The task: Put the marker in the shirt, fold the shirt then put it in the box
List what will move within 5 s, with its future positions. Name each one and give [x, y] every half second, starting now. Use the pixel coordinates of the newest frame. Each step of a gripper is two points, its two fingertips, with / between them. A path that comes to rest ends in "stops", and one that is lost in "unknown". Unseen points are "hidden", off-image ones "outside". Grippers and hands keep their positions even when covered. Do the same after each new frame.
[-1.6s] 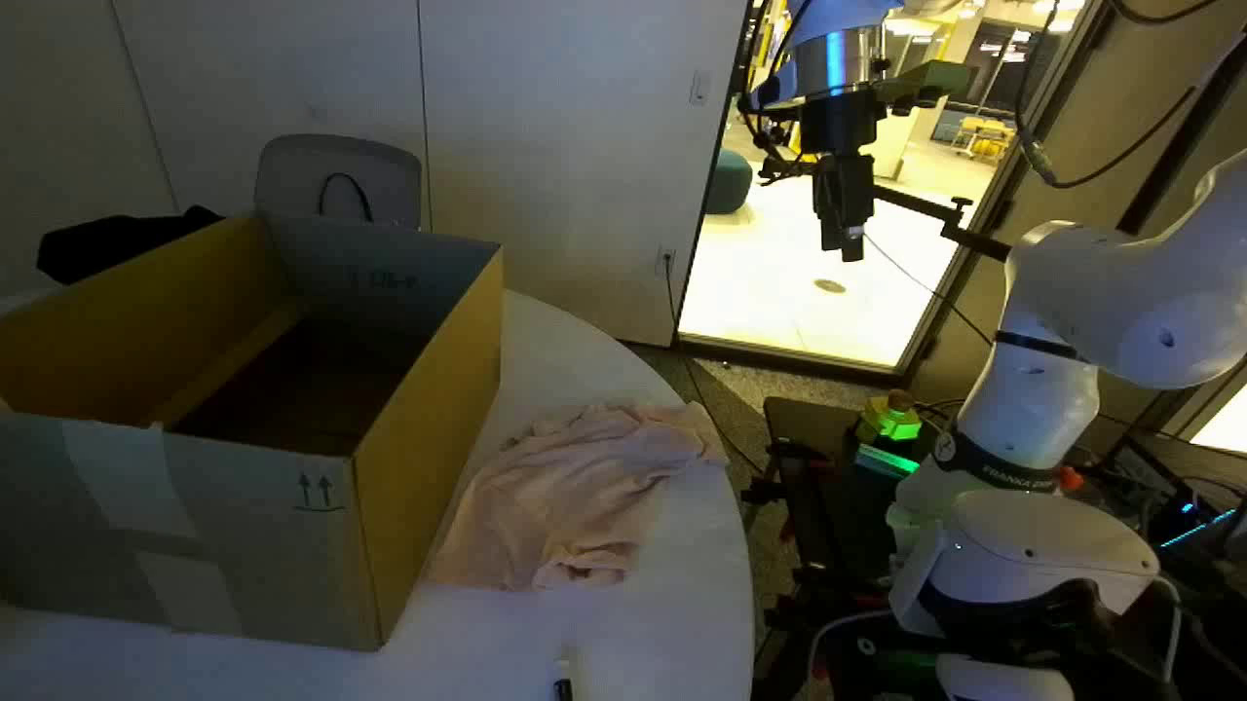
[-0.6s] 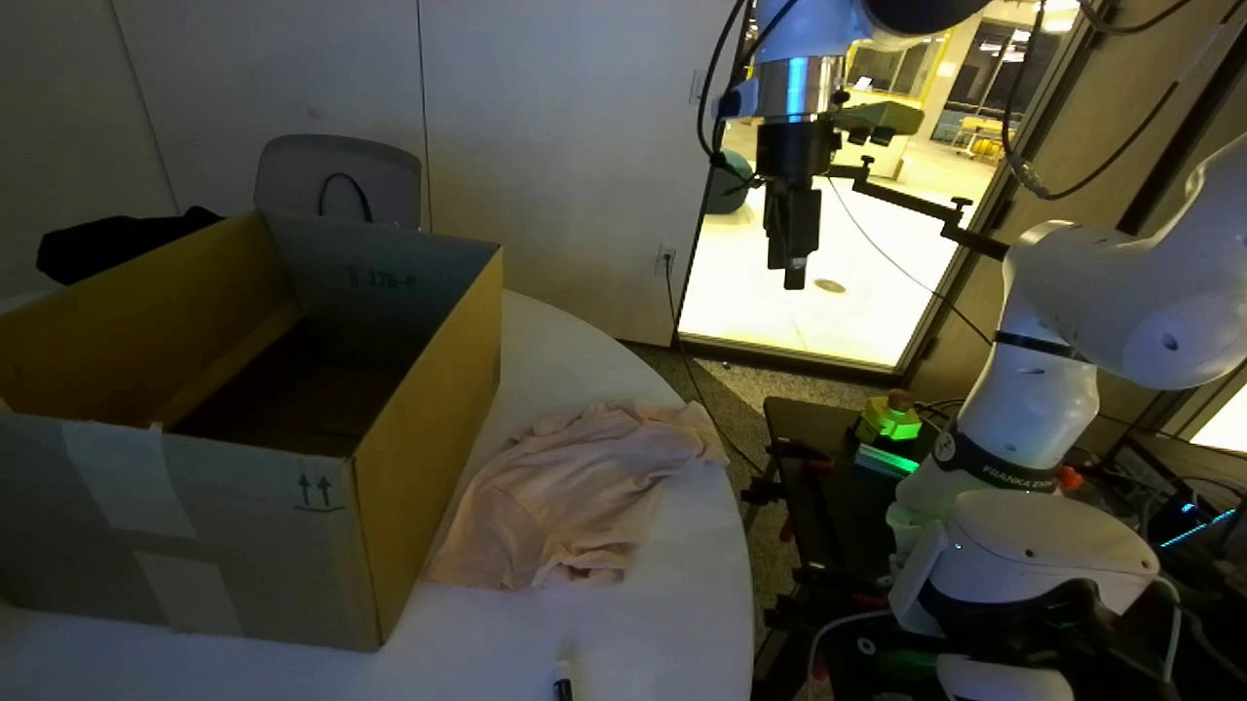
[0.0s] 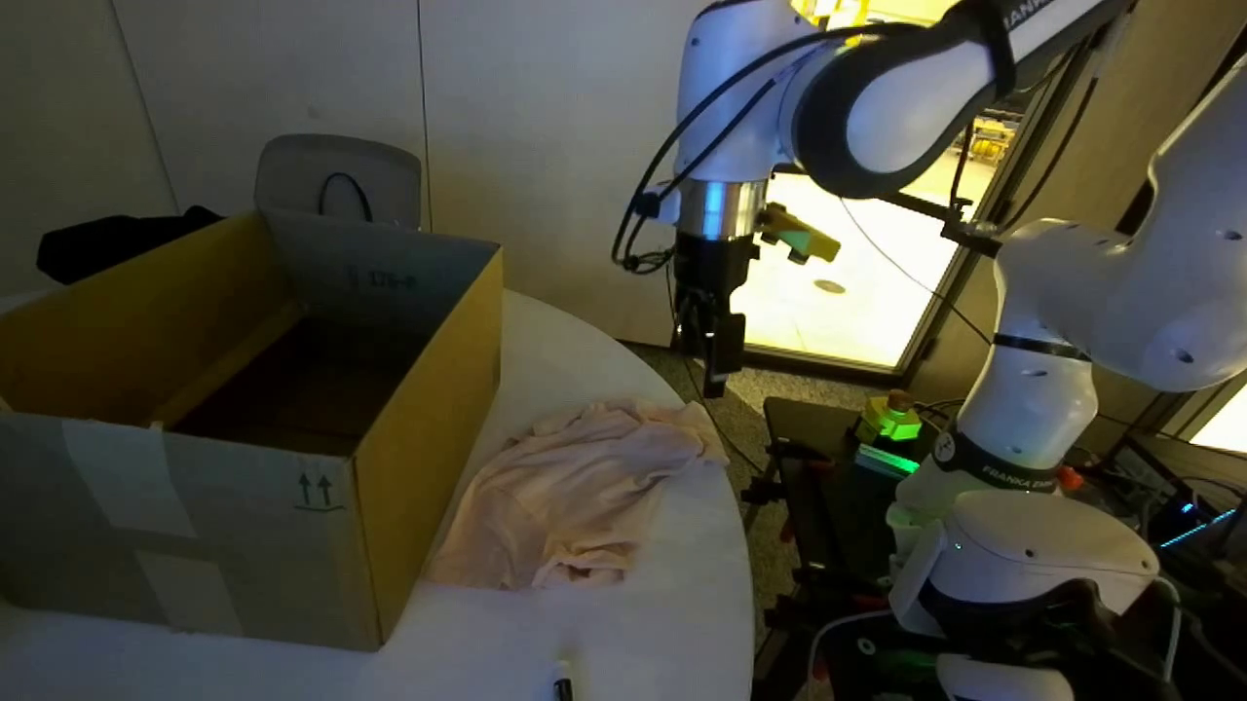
gripper: [687, 353]/[710, 393] [634, 445]/[681, 495] [602, 524]/[670, 571] [593, 592]/[678, 633] [597, 680]/outside outside outside outside outside outside outside

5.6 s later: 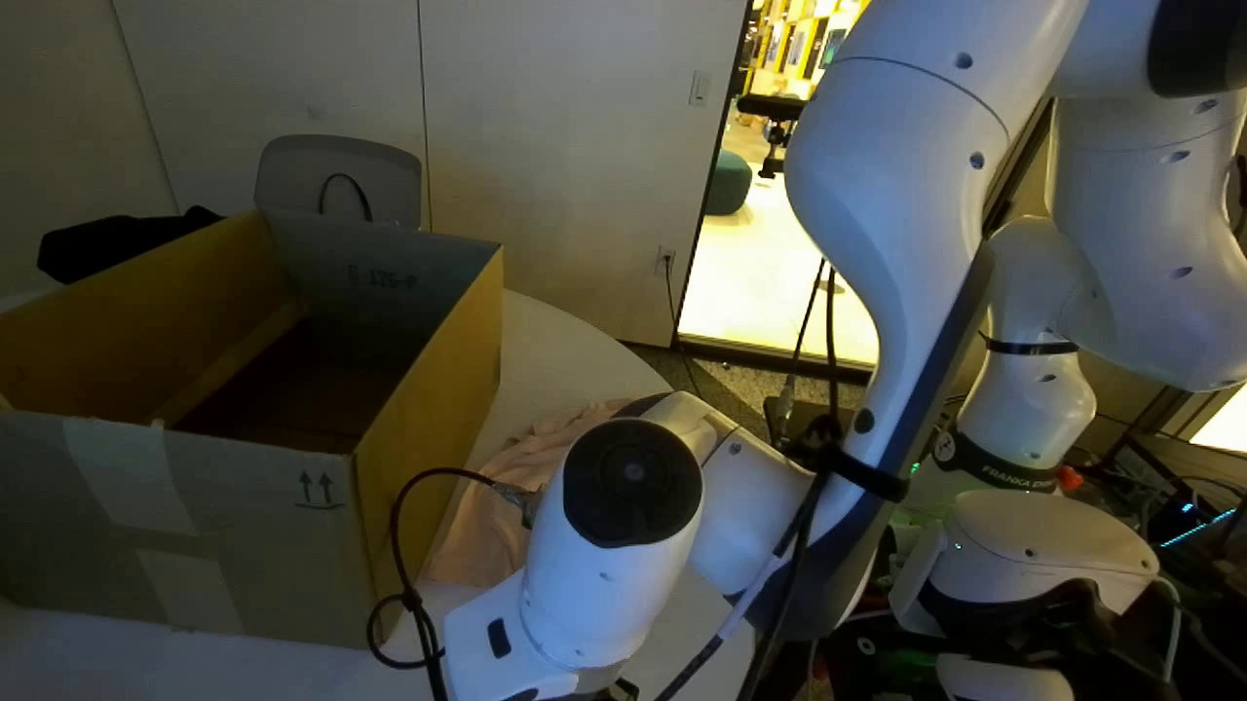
black and white marker: hidden [553, 618] [575, 510] [576, 483] [575, 482] hidden hidden hidden hidden hidden hidden
gripper: outside [549, 601]/[563, 612] [568, 509]/[575, 520] [575, 473]/[576, 484] [573, 480]/[568, 492] [577, 464]/[557, 501] [582, 490]/[565, 544] [587, 538]/[576, 602] [576, 544]/[561, 605] [567, 555]/[560, 581] [568, 558]/[567, 559]

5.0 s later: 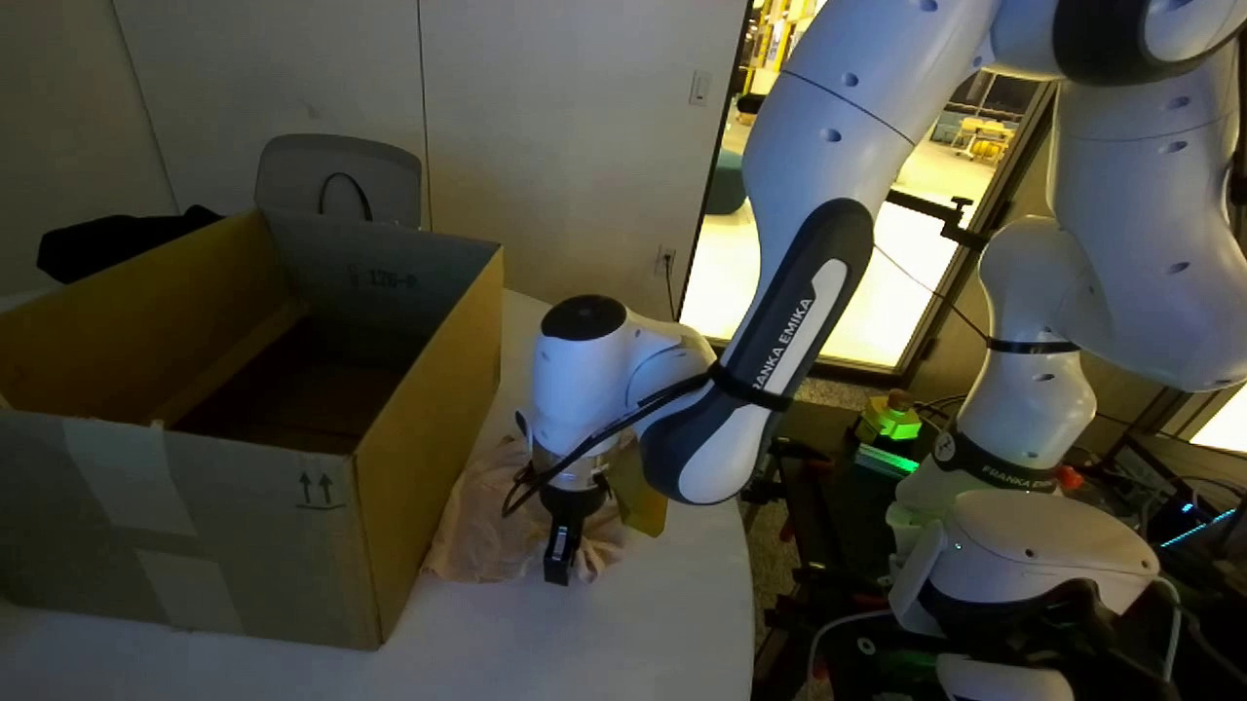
light pink shirt: [567, 491] [577, 476] [591, 467] [598, 463] stops
gripper: [568, 558]/[567, 559] [572, 496]/[572, 496] [591, 451]/[591, 451] [613, 446]/[605, 454] [627, 417]/[598, 441] [640, 383]/[602, 406] [641, 375]/[607, 397] [650, 393]/[625, 418] [648, 400]/[630, 422] [642, 413]/[636, 420] [635, 429]/[632, 432]

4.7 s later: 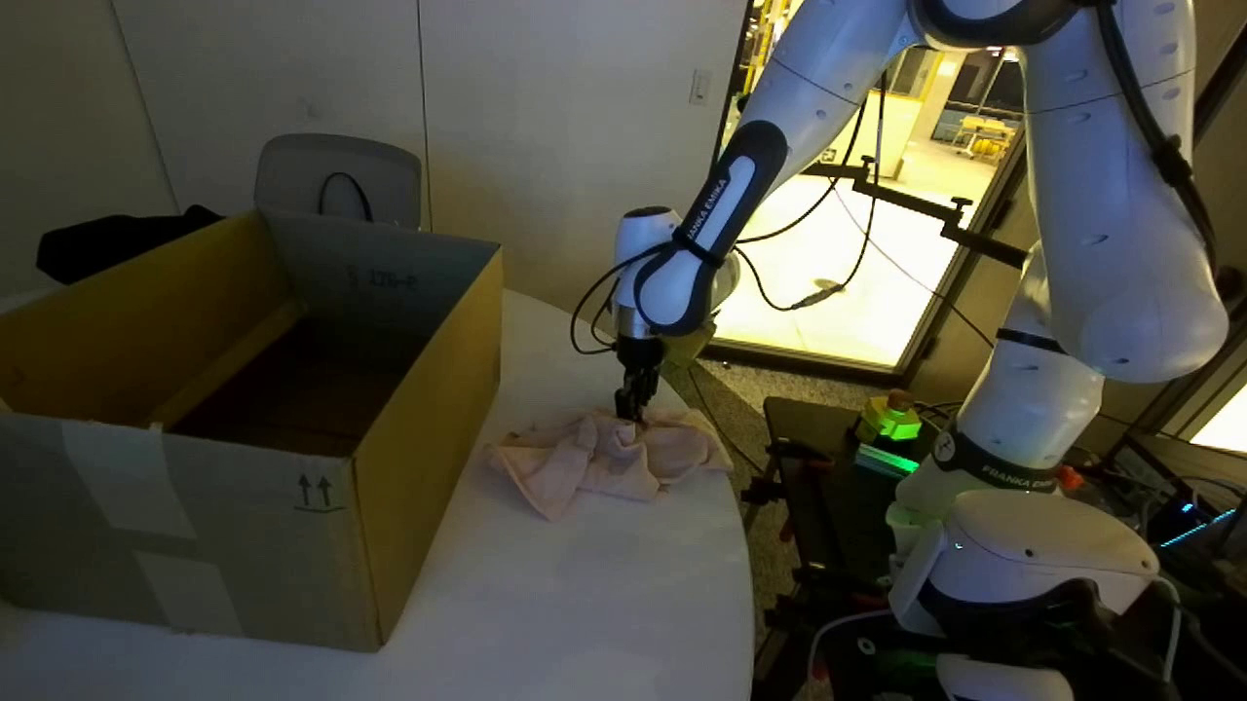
light pink shirt: [606, 460] [604, 459] [598, 458] [592, 463] [587, 468] stops
gripper: [638, 422]/[636, 425] [630, 430]/[628, 434] [616, 409]/[613, 412] [606, 414]/[605, 418] [617, 492]/[617, 498] [626, 502]/[627, 536] [632, 472]/[634, 524] [636, 444]/[635, 491] [625, 449]/[623, 493] [610, 463]/[605, 506] [609, 467]/[604, 501]

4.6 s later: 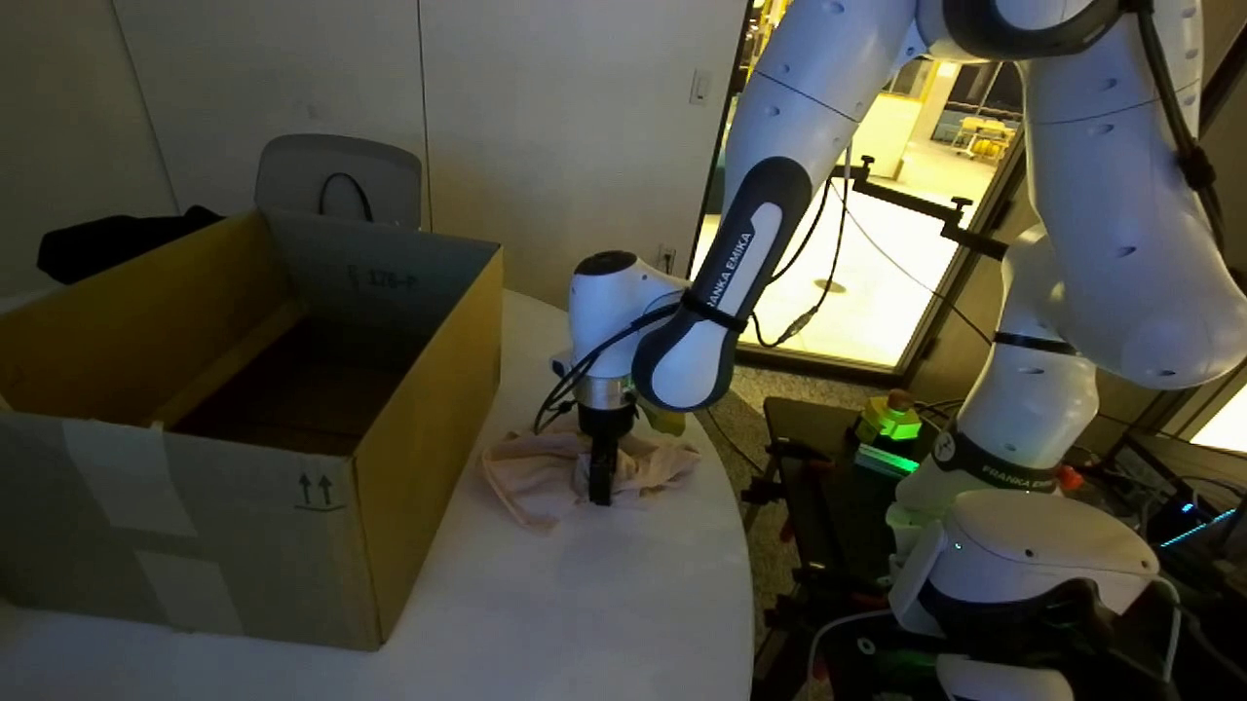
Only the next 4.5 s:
light pink shirt: [585, 473] [586, 472] [588, 471] [601, 444] [603, 390] [561, 349] [493, 310] [425, 272] [363, 275] [312, 340]
gripper: [609, 463]/[603, 506] [609, 470]/[604, 498] [613, 478]/[612, 486] [629, 455]/[629, 455] [635, 399]/[635, 399] [604, 346]/[604, 346] [519, 283]/[519, 283] [435, 254]/[435, 254] [367, 292]/[367, 292] [324, 366]/[322, 367]

